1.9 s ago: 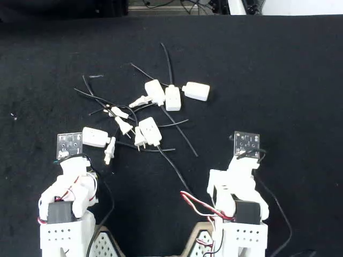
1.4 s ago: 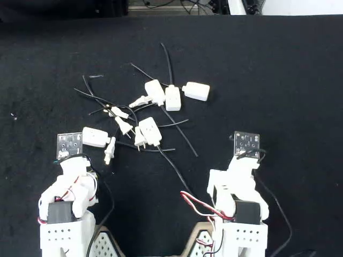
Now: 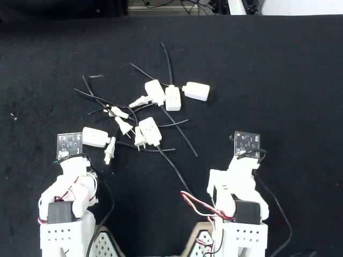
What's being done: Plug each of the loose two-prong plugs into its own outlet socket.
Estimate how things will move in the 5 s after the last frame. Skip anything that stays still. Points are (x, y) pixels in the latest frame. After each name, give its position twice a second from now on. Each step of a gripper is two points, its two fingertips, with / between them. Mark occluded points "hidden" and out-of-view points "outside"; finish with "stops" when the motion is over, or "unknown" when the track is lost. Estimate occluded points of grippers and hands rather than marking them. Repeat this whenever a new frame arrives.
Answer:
white socket with black cord: (95, 137) (95, 137) (95, 137) (95, 137) (95, 137) (92, 140) (88, 143) hidden hidden hidden hidden
white socket with black cord: (150, 132) (150, 132) (150, 132) (150, 132) (150, 132) (150, 132) (150, 132) (150, 132) hidden (86, 139) (88, 139)
white two-prong plug with black cord: (117, 112) (117, 112) (117, 112) (117, 112) (117, 112) (115, 112) (113, 112) hidden hidden (85, 111) hidden
white two-prong plug with black cord: (124, 126) (124, 126) (124, 126) (124, 126) (124, 126) (120, 127) (116, 127) hidden hidden hidden hidden
white two-prong plug with black cord: (140, 138) (140, 138) (140, 138) (140, 138) (140, 138) (139, 138) (139, 138) (139, 138) (140, 140) (121, 140) (114, 140)
white two-prong plug with black cord: (110, 150) (110, 150) (110, 150) (110, 150) (110, 150) (107, 150) (104, 150) hidden hidden (67, 148) hidden
left gripper: (75, 174)/(79, 174) (34, 137)/(40, 136) (35, 105)/(55, 100) (72, 114)/(102, 112) (105, 122)/(132, 119) (86, 123)/(111, 121) (67, 124)/(89, 123) (134, 119)/(160, 122) (146, 117)/(171, 116) (89, 122)/(114, 122) (82, 118)/(108, 118)
right gripper: (230, 138)/(236, 138) (226, 123)/(232, 123) (243, 102)/(249, 102) (216, 92)/(221, 91) (196, 101)/(202, 100) (195, 102)/(200, 101) (194, 103)/(199, 102) (212, 101)/(218, 100) (216, 97)/(221, 97) stops

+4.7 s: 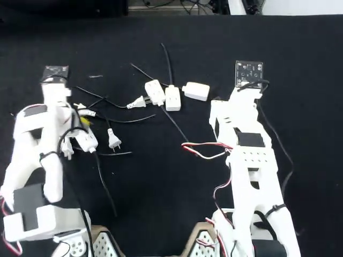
white socket with black cord: (173, 98) (173, 98) (173, 98) (173, 98) (173, 98) (173, 98) (173, 98) (172, 101) (160, 115) (150, 128) hidden
white socket with black cord: (196, 91) (196, 91) (196, 91) (196, 91) (196, 91) (196, 91) (196, 91) (193, 104) (179, 135) (166, 155) (162, 160)
white two-prong plug with black cord: (138, 103) (138, 103) (138, 103) (128, 113) (119, 123) (119, 123) (119, 123) (119, 123) (119, 123) (119, 123) hidden
white two-prong plug with black cord: (85, 111) hidden hidden hidden hidden hidden (49, 119) stops
white two-prong plug with black cord: (114, 140) (114, 140) (120, 133) (109, 130) (98, 131) (98, 131) hidden hidden hidden hidden hidden
left gripper: (67, 124)/(91, 124) (92, 114)/(120, 114) (105, 109)/(129, 101) (91, 110)/(112, 102) (80, 115)/(102, 108) (86, 124)/(118, 114) (89, 134)/(118, 128) (89, 134)/(115, 132) (87, 134)/(113, 132) (87, 134)/(114, 131) (124, 138)/(150, 141)
right gripper: (216, 97)/(221, 97) (216, 97)/(221, 97) (216, 97)/(221, 97) (216, 97)/(221, 97) (216, 96)/(221, 96) (216, 90)/(221, 90) (211, 84)/(216, 84) (196, 93)/(201, 92) (176, 116)/(181, 113) (173, 131)/(178, 128) (204, 123)/(209, 122)

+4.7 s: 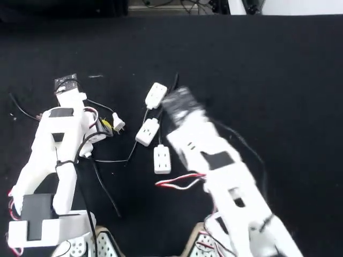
white socket with black cord: (47, 146) (47, 146) (47, 146) (47, 146) (20, 146) (13, 151) (13, 151) (13, 151) (11, 152) stops
white socket with black cord: (147, 132) hidden hidden hidden (124, 118) (121, 118) hidden hidden hidden hidden hidden
white socket with black cord: (162, 160) (162, 160) (162, 160) (144, 159) hidden (98, 146) stops
white two-prong plug with black cord: (49, 119) (49, 119) (49, 119) (49, 119) (43, 118) (38, 116) (36, 116) (33, 115) (19, 114) (17, 115) (17, 115)
white two-prong plug with black cord: hidden (61, 132) (61, 132) (61, 132) hidden hidden hidden hidden hidden hidden (31, 132)
white two-prong plug with black cord: hidden (98, 131) (98, 131) (97, 131) hidden hidden hidden hidden hidden hidden (44, 130)
white two-prong plug with black cord: hidden (69, 153) (69, 153) (69, 153) hidden (55, 155) (54, 155) (53, 155) hidden hidden hidden
left gripper: (88, 134)/(114, 131) (148, 141)/(173, 147) (162, 146)/(186, 154) (142, 144)/(166, 150) (98, 131)/(123, 133) (94, 110)/(121, 112) (93, 112)/(119, 117) (93, 113)/(117, 121) (77, 117)/(100, 125) (76, 124)/(99, 135) (90, 136)/(114, 150)
right gripper: (176, 134)/(181, 131) (223, 115)/(228, 115) (244, 113)/(249, 113) (247, 113)/(251, 114) stops

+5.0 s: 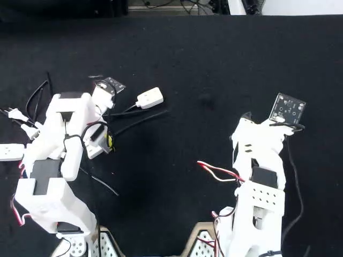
white socket with black cord: (11, 152) (3, 152) hidden hidden hidden hidden hidden hidden hidden hidden hidden
white socket with black cord: hidden (47, 155) (34, 156) (29, 156) stops
white socket with black cord: (150, 99) (150, 99) (150, 99) (150, 99) (150, 99) (150, 99) (150, 99) (150, 99) (149, 98) (143, 98) (140, 102)
white socket with black cord: (98, 146) (76, 143) hidden (16, 138) stops
left gripper: (90, 136)/(114, 150) (74, 133)/(96, 143) (30, 127)/(51, 135) (25, 113)/(47, 121) (77, 103)/(99, 113) (137, 102)/(160, 111) (140, 104)/(163, 112) (115, 118)/(138, 126) (95, 129)/(117, 136) (97, 130)/(110, 136) (102, 140)/(109, 145)

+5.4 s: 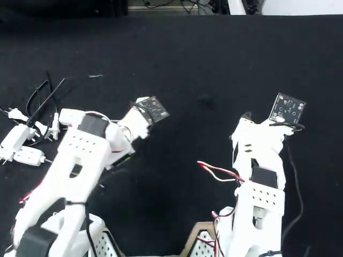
white socket with black cord: (139, 110) hidden hidden hidden hidden (140, 172) (129, 168) (117, 163) stops
left gripper: (110, 158)/(116, 163) (121, 127)/(128, 131) (117, 127)/(124, 131) (110, 134)/(117, 138) (105, 146)/(112, 150) (96, 163)/(103, 168) (79, 161)/(91, 168) (67, 140)/(87, 145) (72, 114)/(98, 111) (74, 109)/(98, 103) (62, 96)/(81, 90)

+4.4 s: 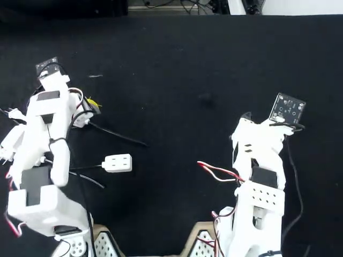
white socket with black cord: (75, 117) hidden hidden (40, 77) (40, 77) (40, 77) hidden (40, 77) hidden hidden (42, 77)
white socket with black cord: (16, 138) hidden hidden (16, 138) hidden hidden hidden hidden hidden (5, 129) (5, 129)
left gripper: (76, 111)/(102, 106) (64, 99)/(84, 93) (52, 86)/(67, 80) (28, 77)/(44, 69) (17, 89)/(34, 82) (23, 118)/(39, 115) (54, 120)/(74, 115) (57, 124)/(73, 119) (67, 112)/(76, 109) (106, 109)/(113, 109) (155, 126)/(163, 128)
right gripper: (247, 113)/(251, 114) (245, 113)/(250, 113) (243, 113)/(248, 113) (242, 112)/(247, 113) (241, 112)/(246, 113) stops

